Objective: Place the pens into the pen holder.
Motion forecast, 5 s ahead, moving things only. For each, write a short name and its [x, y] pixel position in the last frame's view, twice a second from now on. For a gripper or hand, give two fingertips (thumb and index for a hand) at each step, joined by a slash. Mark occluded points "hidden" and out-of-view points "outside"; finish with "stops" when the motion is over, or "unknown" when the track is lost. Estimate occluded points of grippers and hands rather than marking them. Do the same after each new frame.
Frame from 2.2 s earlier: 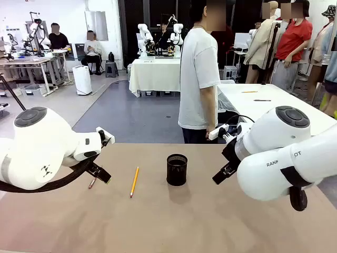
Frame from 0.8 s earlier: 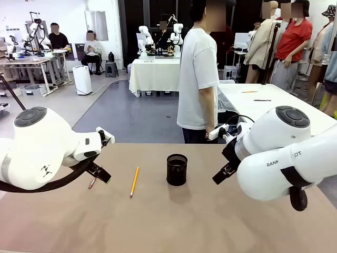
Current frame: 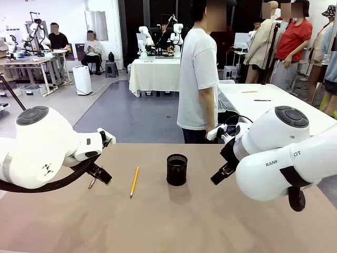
robot's left gripper: [108, 183]/[92, 172] [119, 175]/[103, 167] [102, 150]/[90, 143] [96, 145]/[85, 137] [97, 145]/[85, 137] [94, 146]/[86, 138] [89, 130]/[84, 120] [81, 122]/[78, 111] [80, 124]/[77, 113] stops
robot's right gripper: [230, 169]/[214, 182] [226, 160]/[212, 172] [252, 150]/[243, 160] [255, 144]/[246, 153] [256, 147]/[247, 155] [253, 138]/[247, 148] [256, 115]/[254, 127] [264, 108]/[262, 120] [266, 109]/[264, 121] stops

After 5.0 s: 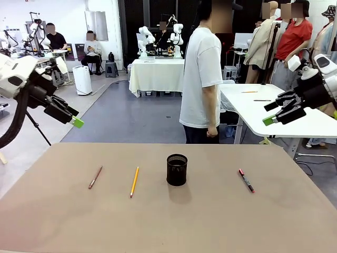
brown pencil: [95, 177] [95, 177] [95, 177] [95, 177] [95, 177] [95, 177] [95, 177] [95, 177] [95, 177] [101, 173] [130, 149]
brown pencil: [262, 100] [262, 100] [262, 100] [262, 100] [262, 100] [262, 100] [259, 96] [255, 88] [248, 86] [243, 86] hidden
hand on the left: [217, 133]/[214, 137] [214, 134]/[211, 137] [220, 128]/[217, 132] [237, 105]/[236, 109] [247, 92]/[246, 95] [250, 95]/[250, 98] [251, 95]/[253, 98] [251, 92]/[256, 96] [251, 91]/[254, 94] [251, 90]/[252, 93] outside
hand on the right: outside [240, 88]/[243, 89] [246, 89]/[249, 90] [244, 88]/[246, 89] [243, 91]/[245, 93] [253, 94]/[256, 96] [257, 92]/[259, 94] [253, 87]/[256, 87] [247, 86]/[250, 87] [249, 92]/[252, 93] [274, 113]/[278, 112]
robot's left gripper: [81, 125]/[77, 114] [102, 133]/[87, 127] [104, 149]/[87, 143] [104, 147]/[87, 141] [106, 162]/[88, 156] [109, 166]/[90, 161] [107, 171]/[89, 167] [107, 173]/[90, 170] [103, 174]/[95, 172] [100, 172]/[98, 172] [135, 143]/[134, 143]

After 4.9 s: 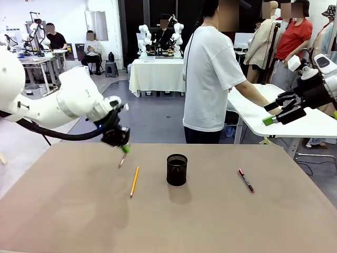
brown pencil: [125, 156] [153, 119] [166, 106] [170, 113] [179, 132] [180, 146] [179, 160] [179, 164] stops
yellow pencil: hidden hidden [225, 82] [226, 83] [224, 82] [223, 84] [220, 89] [210, 98] [195, 104] [183, 112] [178, 134]
brown pencil: hidden hidden [227, 81] [225, 83] [222, 83] [221, 86] [218, 91] [212, 98] [205, 106] [207, 112] [212, 114]
black and red marker: hidden hidden [232, 79] [228, 81] [223, 82] [221, 86] [219, 89] [214, 96] [205, 105] [207, 111] [212, 111]
hand on the left: outside outside [230, 81]/[232, 84] [227, 91]/[227, 95] [224, 111]/[221, 119] [224, 107]/[223, 113] [223, 92]/[224, 96] [215, 92]/[216, 97] [199, 98]/[201, 104] [181, 102]/[184, 108] [179, 109]/[181, 114]
hand on the right: [276, 113]/[281, 113] [264, 112]/[269, 111] [227, 79]/[230, 81] [225, 82]/[228, 84] [223, 83]/[225, 86] [223, 85]/[225, 88] [221, 87]/[223, 91] [214, 94]/[215, 100] [206, 103]/[205, 109] [206, 109]/[204, 115] [210, 110]/[208, 117]
robot's left gripper: [128, 151]/[126, 152] [156, 112]/[155, 113] [168, 98]/[166, 97] [170, 101]/[168, 101] [181, 127]/[179, 126] [182, 140]/[181, 139] [181, 145]/[179, 143] [182, 142]/[174, 135] [167, 137]/[157, 128] [132, 132]/[128, 121] [105, 114]/[106, 103]

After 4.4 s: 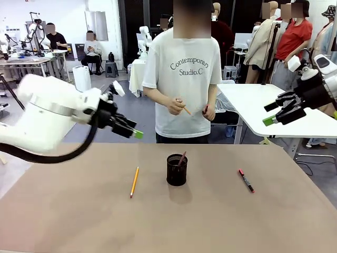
yellow pencil: [184, 108] [179, 130] [175, 152] [173, 161] stops
brown pencil: [206, 111] [211, 113] [216, 116] [208, 117] [189, 128] [175, 150] [174, 164] stops
black and red marker: [206, 111] [211, 111] [216, 111] [209, 110] [207, 111] [215, 115] [209, 116] [200, 115] [187, 130] [173, 156] [174, 166]
hand on the left: [182, 101]/[185, 106] [179, 108]/[182, 113] [177, 115]/[179, 119] [191, 109]/[193, 111] [188, 114]/[189, 119] [172, 131]/[170, 136] [184, 131]/[182, 134] [197, 111]/[196, 114] [183, 122]/[181, 126] [179, 131]/[179, 136] [187, 121]/[190, 126]
hand on the right: [205, 109]/[203, 114] [209, 110]/[207, 117] [214, 111]/[212, 119] [207, 111]/[203, 119] [205, 112]/[200, 118] [212, 113]/[210, 118] [208, 113]/[206, 119] [204, 115]/[201, 122] [211, 127]/[212, 135] [222, 140]/[224, 145] [227, 141]/[228, 145]
robot's left gripper: [141, 135]/[135, 124] [107, 117]/[108, 107] [99, 105]/[100, 94] stops
robot's right gripper: [266, 110]/[265, 122] [266, 110]/[265, 122] [266, 110]/[265, 122] [266, 110]/[265, 122] [266, 110]/[265, 122] [266, 110]/[265, 122] [266, 110]/[265, 122] [254, 118]/[243, 127] [262, 133]/[247, 139] [263, 130]/[248, 134] [264, 133]/[248, 137]

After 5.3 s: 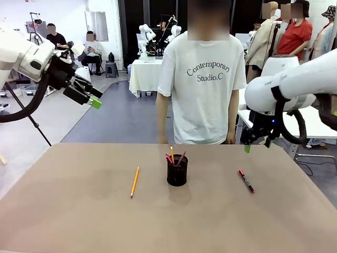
black and red marker: [246, 181] [246, 181] [246, 181] [246, 181] [246, 181] [246, 181] [246, 181] [246, 181] [248, 181] [246, 172] [246, 163]
robot's right gripper: [267, 145]/[248, 149] [265, 155]/[246, 159] [259, 163]/[240, 167] [255, 168]/[236, 172] [255, 168]/[237, 171] [255, 172]/[237, 176] [253, 172]/[236, 176] [249, 174]/[239, 176] [245, 175]/[242, 176] [239, 166]/[237, 166] [240, 156]/[239, 156]

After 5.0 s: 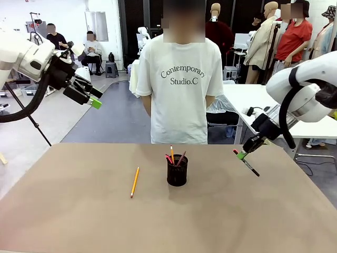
black and red marker: [246, 163] [245, 159] [243, 152] [239, 138] [234, 120] [232, 112] [232, 112] [232, 112] [223, 122] [205, 132] [190, 141]
robot's right gripper: [240, 156]/[239, 156] [240, 150]/[239, 150] [237, 151]/[237, 151] [232, 137]/[233, 137] [233, 110]/[234, 110] [231, 103]/[231, 103] [231, 103]/[232, 103] [231, 103]/[232, 103] [221, 115]/[222, 116] [199, 133]/[199, 135] [189, 133]/[189, 135]

